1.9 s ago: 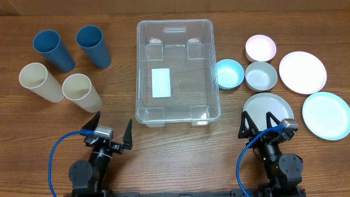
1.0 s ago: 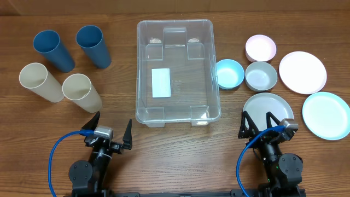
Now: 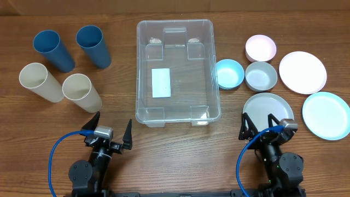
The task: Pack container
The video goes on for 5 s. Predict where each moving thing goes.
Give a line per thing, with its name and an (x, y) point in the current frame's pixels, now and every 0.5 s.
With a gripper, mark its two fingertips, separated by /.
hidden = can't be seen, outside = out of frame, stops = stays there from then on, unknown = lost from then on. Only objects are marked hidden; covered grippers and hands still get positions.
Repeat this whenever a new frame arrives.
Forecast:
grey plate: (268, 117) (268, 117) (268, 117) (268, 117) (268, 117) (267, 119) (273, 106) (268, 84) (218, 67) (175, 82) (173, 93)
robot's right gripper: (243, 114)/(268, 116) (252, 93)/(284, 99) (273, 97)/(298, 118) (276, 126)/(288, 148) (272, 140)/(279, 153) (277, 144)/(277, 144) (289, 128)/(289, 128) (292, 101)/(292, 101) (233, 73)/(233, 73) (192, 85)/(192, 85) (196, 96)/(198, 97)

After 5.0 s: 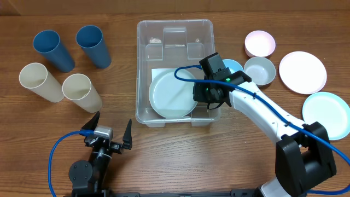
light blue plate: (326, 116) (326, 116) (326, 116) (326, 116) (326, 116) (326, 115) (306, 85) (281, 48) (180, 73) (177, 95) (177, 95)
robot's right gripper: (196, 96)/(198, 97) (189, 94)/(202, 94) (262, 50)/(285, 67) outside (330, 128)/(334, 149) (327, 140)/(328, 146) (332, 133)/(332, 133) (290, 72)/(290, 72) (205, 82)/(205, 82) (194, 96)/(204, 98) (211, 55)/(227, 58)

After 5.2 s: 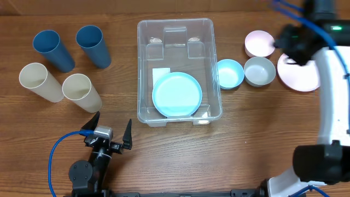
pale pink plate: (301, 70) (300, 69) (299, 69) (297, 72) (314, 54) (235, 30) (179, 86) (177, 94) stops
robot's right gripper: (278, 44)/(293, 55) (311, 80)/(322, 94) (301, 83)/(309, 94) (306, 93)/(306, 93) (331, 72)/(331, 72) (258, 44)/(258, 44) (205, 88)/(205, 88) (185, 101)/(204, 99) (249, 50)/(270, 60) (254, 74)/(270, 84) (258, 75)/(275, 84)

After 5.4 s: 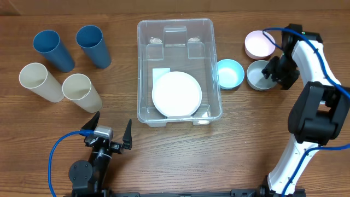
grey bowl: (262, 76) (263, 70) (242, 53) (182, 27) (190, 45) (195, 52) stops
light blue bowl: (229, 74) (229, 74) (229, 74) (229, 74) (229, 74) (229, 74) (229, 74) (228, 74) (237, 76) (220, 24) (195, 51)
robot's right gripper: (267, 81)/(280, 90) (271, 88)/(271, 88) (280, 47)/(280, 47) (197, 27)/(197, 27) (207, 49)/(207, 49) (205, 52)/(211, 52) (254, 46)/(274, 55) (239, 82)/(251, 88) (250, 84)/(250, 84) (235, 29)/(235, 29) (200, 46)/(214, 46)

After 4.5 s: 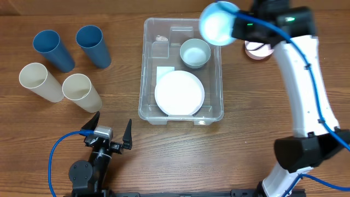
light blue bowl: (220, 24) (195, 51) stops
pale pink bowl: (260, 45) (260, 45) (260, 45) (260, 45) (260, 37) (247, 20) (200, 30) (196, 51) stops
robot's left gripper: (100, 113)/(129, 119) (100, 113)/(129, 119) (100, 113)/(129, 119) (100, 113)/(129, 119) (100, 113)/(129, 119) (100, 113)/(129, 119) (100, 113)/(129, 119) (100, 113)/(129, 119) (100, 113)/(129, 119) (100, 110)/(131, 118) (82, 84)/(115, 87)
robot's right gripper: (235, 29)/(235, 29) (200, 46)/(214, 46) (219, 22)/(241, 27) (264, 45)/(280, 55) (264, 63)/(264, 63) (268, 15)/(268, 15) (211, 34)/(211, 34) (201, 43)/(219, 46) (285, 13)/(308, 32) (323, 18)/(343, 42) (323, 18)/(343, 42)

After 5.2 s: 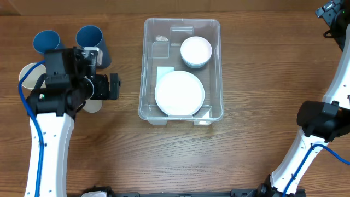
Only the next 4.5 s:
cream cup: (83, 93) (83, 94) (125, 64) hidden hidden hidden hidden (158, 34) stops
robot's left gripper: (90, 80)/(119, 81) (99, 92)/(101, 92) (137, 40)/(137, 40) (177, 49)/(177, 49) (165, 43)/(168, 44) (166, 40)/(173, 41) (155, 26)/(167, 28) (30, 61)/(66, 50) (43, 76)/(70, 68) (54, 76)/(54, 76)

